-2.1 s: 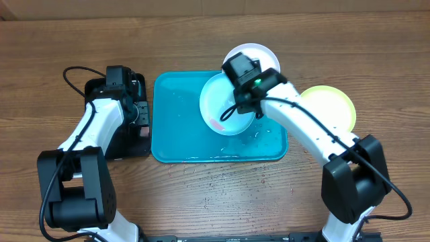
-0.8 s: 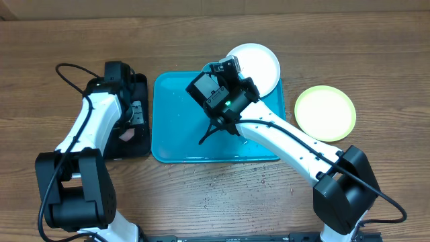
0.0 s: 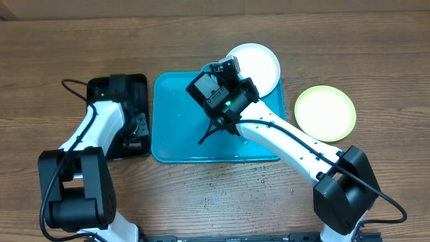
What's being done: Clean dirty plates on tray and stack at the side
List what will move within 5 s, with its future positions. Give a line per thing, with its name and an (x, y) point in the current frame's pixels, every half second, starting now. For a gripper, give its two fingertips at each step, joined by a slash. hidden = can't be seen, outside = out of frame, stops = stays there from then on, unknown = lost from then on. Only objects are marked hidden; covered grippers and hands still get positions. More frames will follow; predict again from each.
light blue plate: (217, 91) (217, 91) (217, 91) (217, 91) (217, 91) (215, 89) (230, 75) (245, 61) (309, 63) (334, 85) (329, 105)
pink and green sponge: (134, 141) (134, 135) (135, 125) (136, 130) (137, 132) (132, 132) stops
robot's left gripper: (126, 139)/(142, 135) (133, 139)/(134, 139) (120, 132)/(142, 126) (125, 124)/(137, 119) (135, 125)/(136, 125) (129, 127)/(129, 127) stops
robot's right gripper: (249, 87)/(249, 87) (249, 87)/(249, 87) (249, 87)/(249, 87) (249, 88)/(249, 88) (248, 88)/(248, 88) (248, 85)/(248, 85) (244, 74)/(244, 74) (257, 68)/(257, 68) (347, 77)/(347, 77) (354, 115)/(354, 115) (352, 120)/(355, 124)

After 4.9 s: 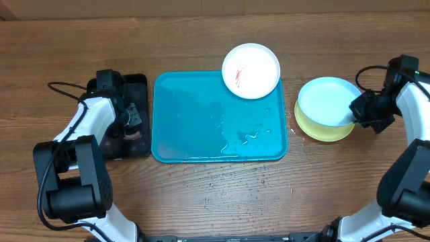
light blue plate: (330, 101) (325, 114) stops
white plate: (251, 71) (251, 71) (251, 71) (251, 71) (251, 71) (251, 71) (251, 71) (250, 76) (239, 90) (227, 103) (226, 103)
robot's right gripper: (353, 122)/(353, 122) (335, 105)/(347, 118) (290, 55)/(306, 57) (277, 63)/(291, 64) (275, 67)/(285, 68) (276, 69)/(282, 69) (276, 69)/(280, 70) (277, 72)/(277, 72) (273, 100)/(273, 100) (252, 99)/(263, 100) (250, 100)/(257, 101)

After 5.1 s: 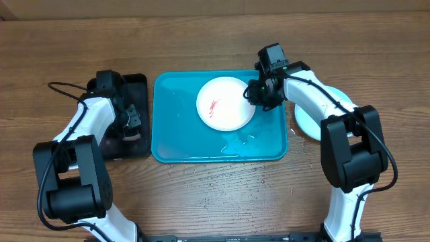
white plate: (226, 104) (226, 104) (226, 104) (226, 104) (226, 104) (225, 104) (225, 104) (225, 104) (224, 106) (222, 118) (221, 121)
pink and green sponge: (132, 134) (132, 136) (130, 136) (128, 136) (126, 130) (121, 119) (116, 107) (111, 101) (116, 97) (171, 92) (211, 106)
robot's left gripper: (123, 131)/(134, 127) (126, 130)/(130, 128) (121, 131)/(132, 126) (119, 128)/(133, 123) (125, 127)/(128, 126) (120, 120)/(121, 120) (116, 107)/(117, 107) (110, 96)/(111, 96) (111, 97)/(111, 97) (168, 90)/(168, 90) (220, 110)/(220, 110)
robot's right gripper: (250, 100)/(256, 101) (251, 102)/(256, 103) (249, 103)/(259, 104) (250, 104)/(257, 105) (253, 105)/(253, 105) (253, 105)/(253, 105) (253, 105)/(253, 105) (253, 105)/(253, 105) (252, 109)/(252, 109) (250, 116)/(250, 116) (248, 116)/(248, 116)

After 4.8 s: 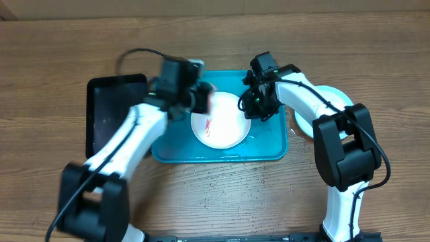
pink and green sponge: (206, 98) (219, 118) (201, 126) (220, 119) (201, 121) (224, 126) (214, 128) (209, 131) (202, 129) (185, 116) (163, 112)
robot's left gripper: (206, 97)/(206, 97) (220, 116)/(220, 116) (203, 120)/(203, 120) (223, 113)/(223, 113) (205, 116)/(205, 116) (227, 118)/(227, 118) (215, 122)/(215, 122) (207, 127)/(207, 127) (206, 124)/(206, 124) (186, 104)/(186, 104) (157, 103)/(157, 103)

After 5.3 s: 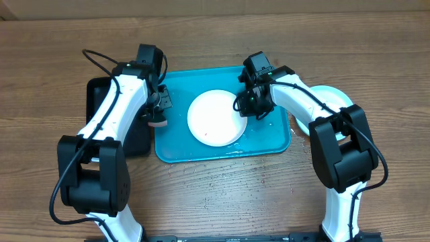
pink and green sponge: (158, 120) (175, 114) (194, 114) (204, 117) (204, 116) (204, 117) (204, 121) (204, 124) (202, 123) (188, 116) (157, 116)
robot's left gripper: (157, 111)/(157, 111) (170, 103)/(170, 103) (202, 108)/(206, 108) (199, 116)/(203, 115) (198, 106)/(209, 105) (198, 109)/(208, 108) (200, 118)/(200, 118) (202, 124)/(202, 124) (202, 114)/(202, 114) (189, 106)/(189, 106) (156, 109)/(157, 109)
robot's right gripper: (246, 112)/(246, 112) (239, 119)/(252, 121) (245, 103)/(255, 103) (241, 109)/(249, 108) stops

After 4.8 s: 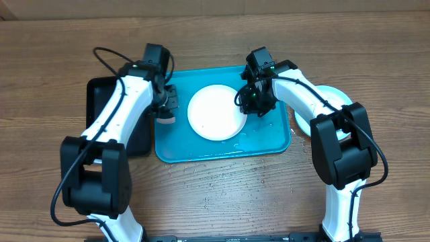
white plate: (217, 112) (218, 113) (217, 116) (217, 116) (217, 116) (217, 116) (217, 116) (217, 116) (218, 115) (223, 107) (227, 100)
pink and green sponge: (165, 116) (139, 114) (130, 127) (133, 129) (133, 131) (130, 131) (127, 129) stops
robot's left gripper: (165, 109)/(165, 109) (138, 107)/(139, 107) (123, 121)/(134, 118) (121, 136)/(142, 131) (122, 132)/(142, 127) (131, 130)/(131, 130) (112, 118)/(135, 113) (116, 115)/(137, 109) (129, 114)/(129, 114) (118, 123)/(145, 114) (119, 125)/(147, 116)
robot's right gripper: (242, 111)/(250, 110) (246, 113)/(247, 113) (246, 113)/(246, 113) (246, 113)/(246, 113) (246, 113)/(246, 113) (246, 114)/(246, 114) (246, 114)/(246, 114) (246, 114)/(246, 114) (246, 114)/(246, 114) (247, 115)/(247, 115) (260, 90)/(260, 90)

